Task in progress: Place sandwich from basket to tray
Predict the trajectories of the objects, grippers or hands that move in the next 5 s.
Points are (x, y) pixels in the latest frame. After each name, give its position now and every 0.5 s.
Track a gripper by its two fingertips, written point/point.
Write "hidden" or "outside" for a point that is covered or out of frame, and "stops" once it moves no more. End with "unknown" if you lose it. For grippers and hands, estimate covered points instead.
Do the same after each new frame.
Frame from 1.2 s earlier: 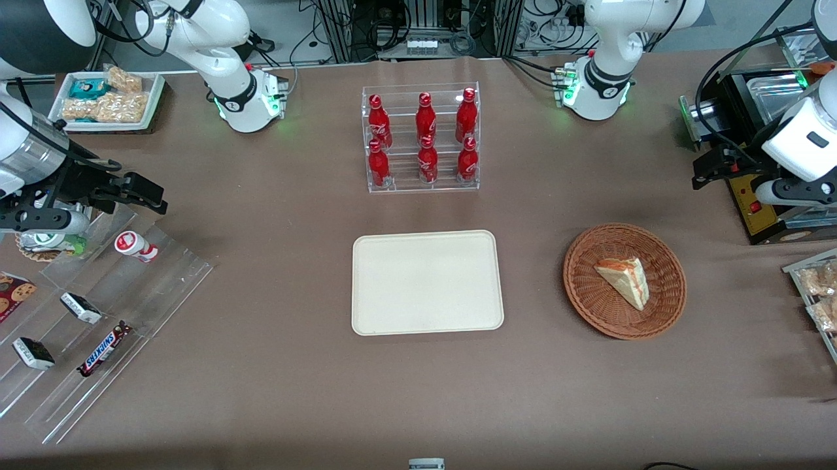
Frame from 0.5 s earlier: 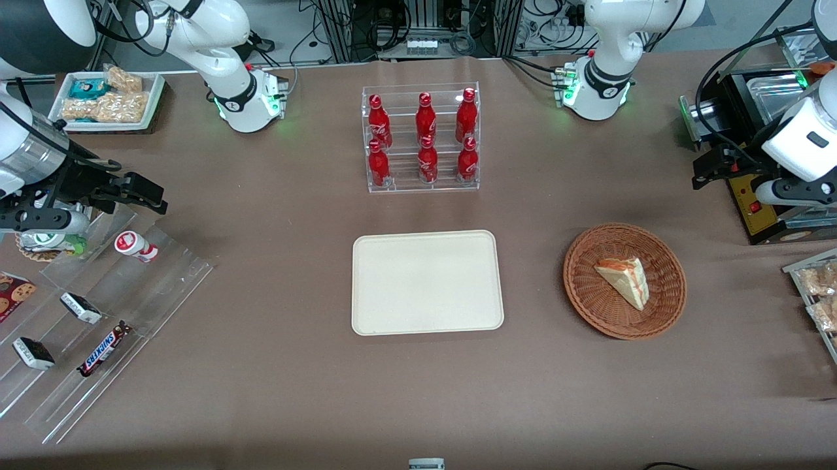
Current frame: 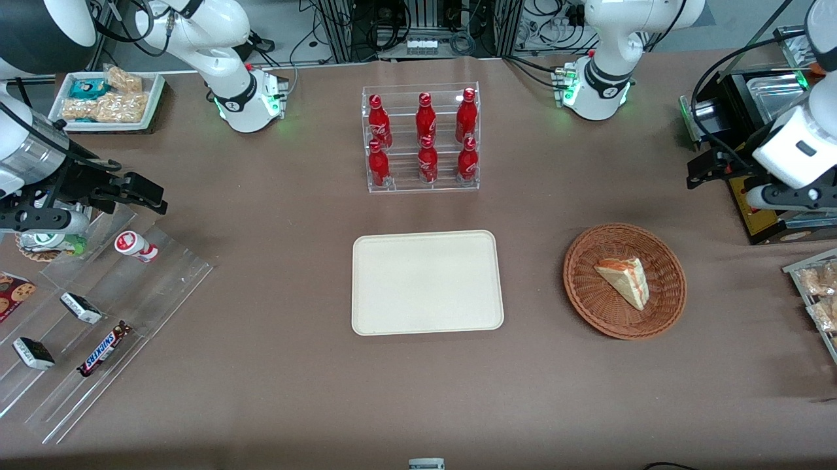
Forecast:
triangular sandwich: (626, 281) (626, 281) (626, 281) (626, 280) (624, 277) (622, 275) (575, 280) (527, 284) (481, 286) (436, 288) (429, 289)
gripper: (690, 184)/(743, 186) (657, 225)/(702, 226) (638, 255)/(676, 248) (625, 277)/(652, 254) (625, 292)/(641, 266) (623, 276)/(627, 269) (588, 273)/(594, 269) (482, 281)/(488, 280) (435, 274)/(440, 273) (426, 280)/(438, 278) (428, 275)/(467, 267)

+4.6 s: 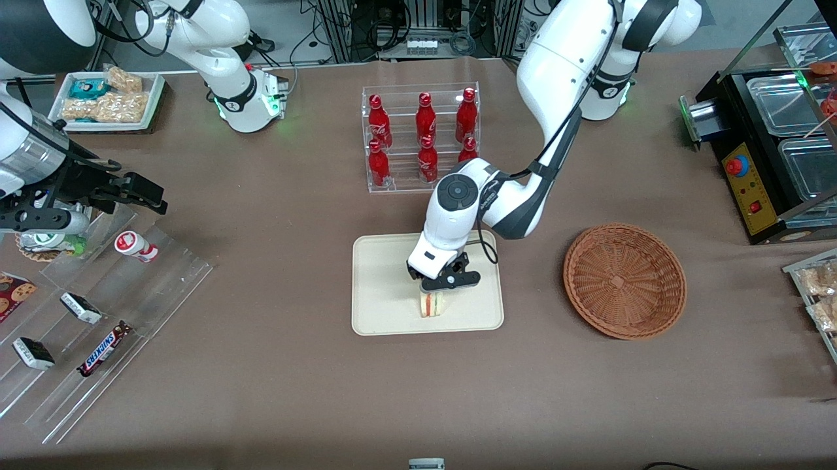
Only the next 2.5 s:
gripper: (423, 282)/(442, 279) (447, 271)/(489, 263) (552, 276)/(595, 261) (648, 253)/(694, 240) (715, 205)/(766, 199) (720, 194)/(775, 191)

